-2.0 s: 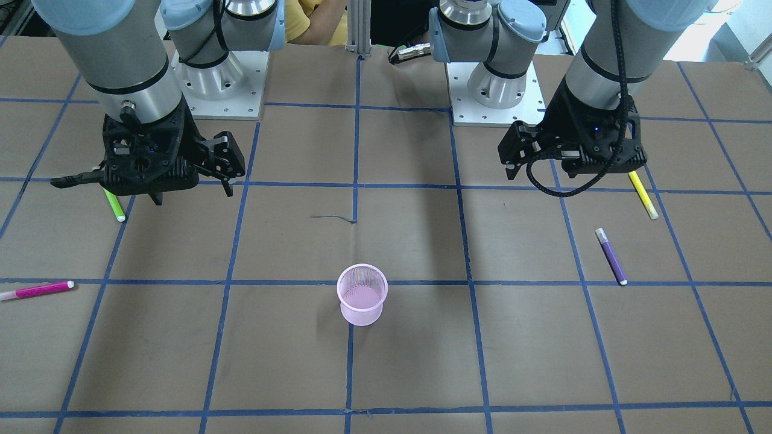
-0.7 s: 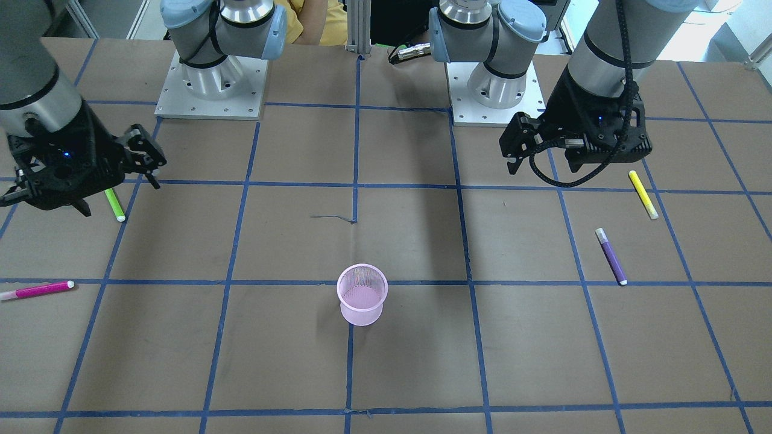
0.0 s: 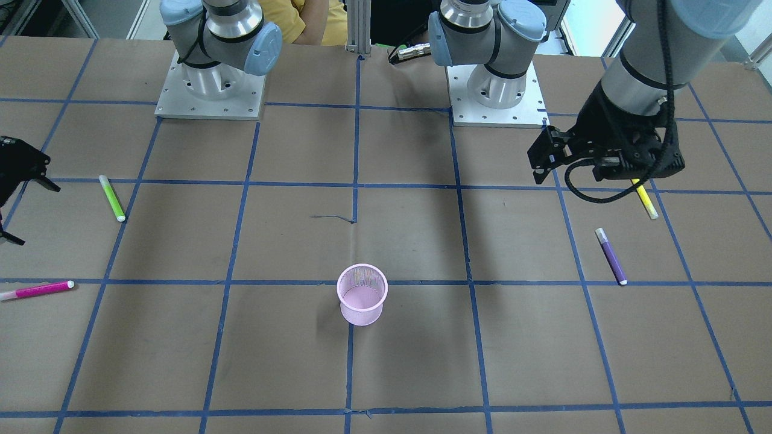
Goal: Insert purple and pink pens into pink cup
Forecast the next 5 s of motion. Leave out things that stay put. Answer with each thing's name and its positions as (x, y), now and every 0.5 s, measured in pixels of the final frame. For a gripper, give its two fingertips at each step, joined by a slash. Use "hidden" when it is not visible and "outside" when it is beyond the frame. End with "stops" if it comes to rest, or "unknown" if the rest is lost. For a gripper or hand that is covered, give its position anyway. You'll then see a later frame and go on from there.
pink pen: (35, 291) (35, 291) (35, 291) (35, 291) (36, 291) (32, 290) (25, 288) (46, 270) (151, 252) (270, 230) (354, 229)
purple pen: (612, 257) (612, 257) (612, 257) (612, 257) (612, 257) (612, 257) (612, 257) (609, 257) (607, 257) (610, 252) (622, 241)
robot's left gripper: (592, 178)/(538, 180) (627, 192)/(579, 193) (644, 206)/(602, 205) (640, 229)/(603, 229) (629, 251)/(598, 255) (625, 256)/(595, 260) (623, 263)/(595, 267) (617, 266)/(598, 269) (609, 268)/(604, 268) (616, 264)/(611, 265) (628, 253)/(622, 253)
robot's right gripper: (52, 190)/(18, 238) (28, 250)/(22, 296) (38, 275)/(46, 314) (55, 271)/(60, 305) (53, 269)/(56, 296) (55, 279)/(56, 287) (42, 278)/(42, 286) (63, 263)/(63, 271) (150, 244)/(150, 253) (299, 220)/(297, 230) (381, 221)/(380, 231)

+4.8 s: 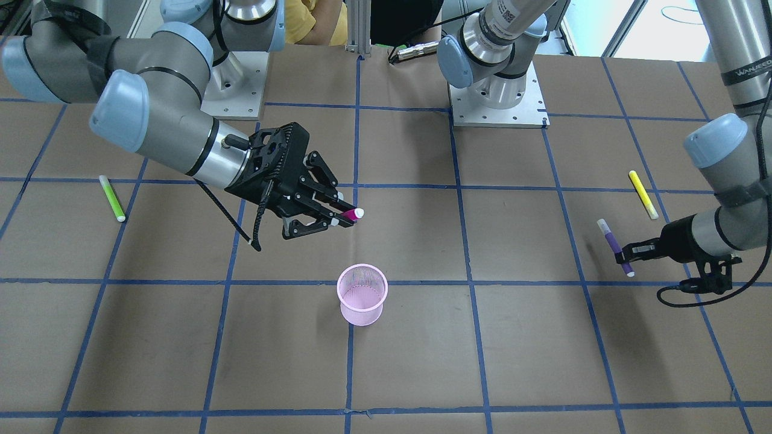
pink pen: (339, 216) (374, 247) (369, 266) (359, 283) (366, 288) stops
purple pen: (615, 247) (632, 233) (649, 219) (666, 206) (668, 202) (669, 197) (668, 193) (651, 195) (632, 199) (579, 220) (516, 243)
robot's left gripper: (622, 258)/(616, 259) (638, 244)/(632, 244) (652, 232)/(645, 233) (673, 218)/(665, 219) (676, 214)/(668, 214) (678, 208)/(670, 209) (677, 205)/(668, 205) (663, 208)/(654, 209) (642, 210)/(633, 210) (595, 227)/(586, 227) (504, 262)/(493, 261)
robot's right gripper: (355, 211)/(352, 222) (395, 236)/(393, 247) (397, 271)/(396, 281) (396, 269)/(392, 293) (338, 261)/(316, 310) (235, 211)/(195, 250) (206, 188)/(138, 204) (202, 177)/(132, 180) (208, 171)/(139, 174) stops

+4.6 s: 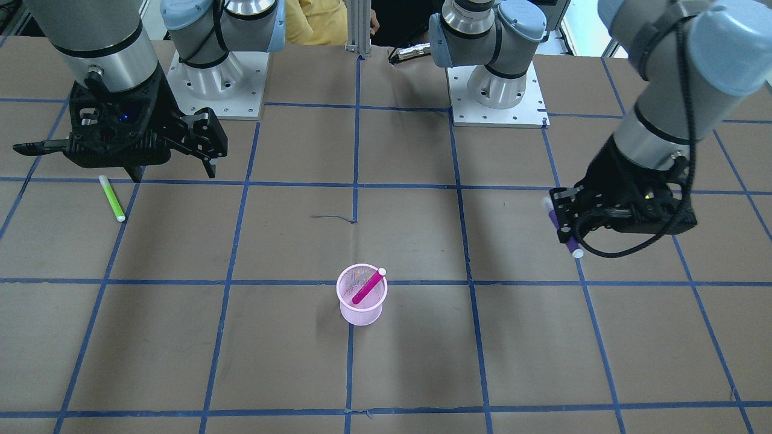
purple pen: (563, 227) (496, 250) (429, 273) (375, 292) (361, 298) stops
robot's left gripper: (569, 239)/(559, 238) (469, 270)/(459, 269) (399, 287)/(389, 285) (372, 307)/(363, 305) (361, 308)/(351, 307) (365, 301)/(357, 299) (389, 301)/(352, 297) (407, 284)/(354, 280) (473, 228)/(416, 224) (539, 162)/(482, 157) (560, 131)/(503, 125)

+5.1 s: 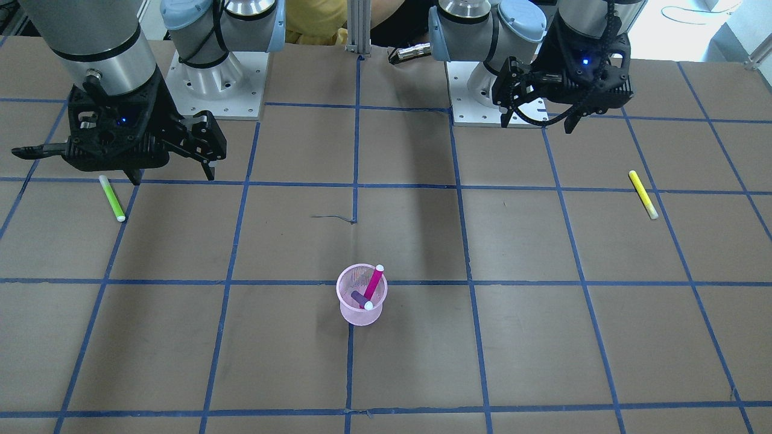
robot's left gripper: (563, 130)/(505, 125) (578, 148)/(518, 146) (568, 181)/(508, 176) (567, 189)/(507, 183) (567, 187)/(507, 181) (565, 187)/(506, 181) (565, 187)/(506, 181) (565, 186)/(505, 180) (571, 183)/(513, 179) (581, 175)/(523, 172) (588, 170)/(530, 167)
robot's right gripper: (210, 173)/(142, 177) (210, 174)/(142, 177) (210, 174)/(142, 178) (211, 174)/(143, 178) (274, 192)/(213, 200) (357, 238)/(302, 230) (402, 267)/(357, 251) (402, 270)/(365, 256) (397, 269)/(368, 258) (391, 267)/(373, 260) (388, 266)/(376, 262)

